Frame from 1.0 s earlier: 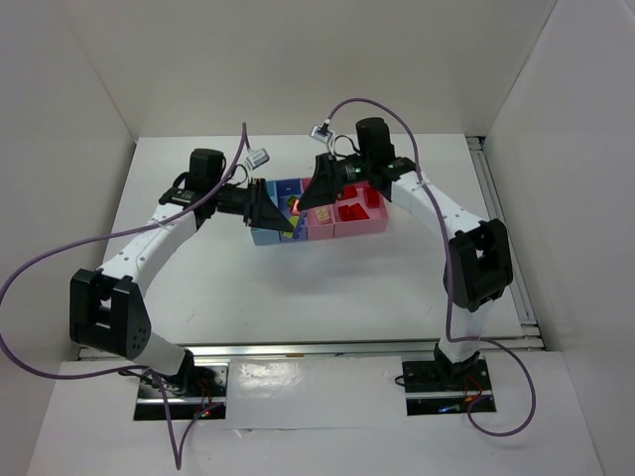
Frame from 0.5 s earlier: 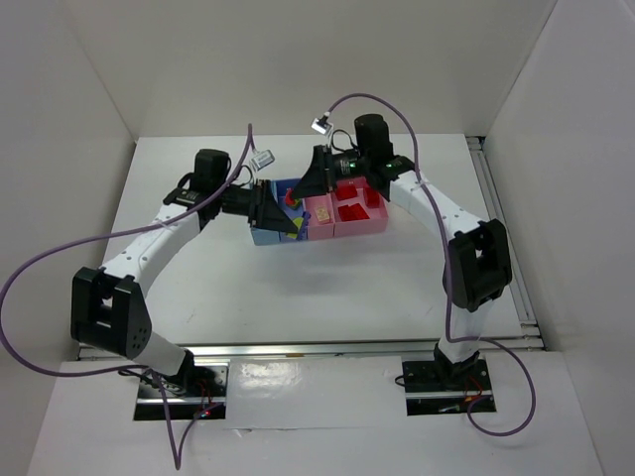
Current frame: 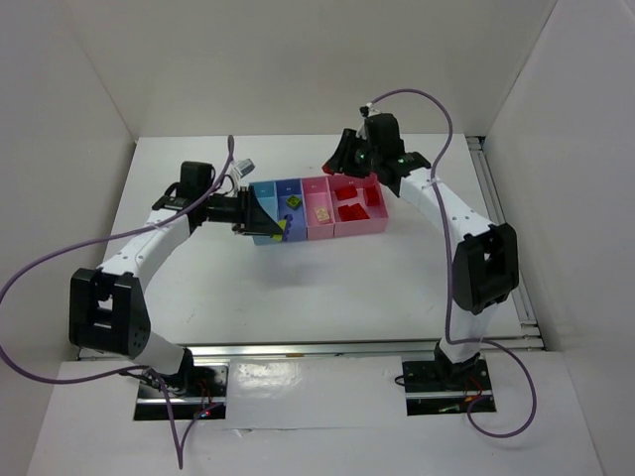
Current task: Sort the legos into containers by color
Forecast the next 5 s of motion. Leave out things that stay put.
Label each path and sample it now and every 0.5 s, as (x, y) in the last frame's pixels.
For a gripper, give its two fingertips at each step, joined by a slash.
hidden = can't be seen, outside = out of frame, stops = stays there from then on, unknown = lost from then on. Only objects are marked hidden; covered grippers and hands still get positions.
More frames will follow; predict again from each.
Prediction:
small red lego: (327, 169) hidden (348, 202) (348, 202) (348, 202) (348, 202) (348, 202) (348, 202) hidden (348, 202) (348, 202)
lime green lego: (279, 230) (274, 218) (273, 207) (274, 203) (274, 205) (274, 206) (271, 204) (238, 209) (220, 221) (232, 218) (274, 195)
dark purple lego: (288, 226) (282, 215) (281, 205) (283, 201) (283, 203) (282, 204) (284, 204) (278, 185) (264, 194) (266, 209) (267, 211)
robot's left gripper: (279, 233)/(282, 232) (271, 219)/(275, 217) (273, 211)/(276, 209) (275, 206)/(277, 204) (275, 209)/(277, 207) (276, 210)/(277, 208) (272, 208)/(274, 205) (240, 204)/(245, 200) (215, 227)/(222, 221) (222, 224)/(230, 219) (274, 193)/(282, 189)
robot's right gripper: (327, 165)/(338, 168) (341, 181)/(366, 184) (316, 159)/(333, 161) (285, 192)/(287, 191) (280, 195)/(280, 195) (277, 192)/(277, 192) (281, 190)/(283, 191) (282, 177)/(287, 179) (259, 182)/(267, 183) (257, 185)/(277, 184) (356, 165)/(385, 172)

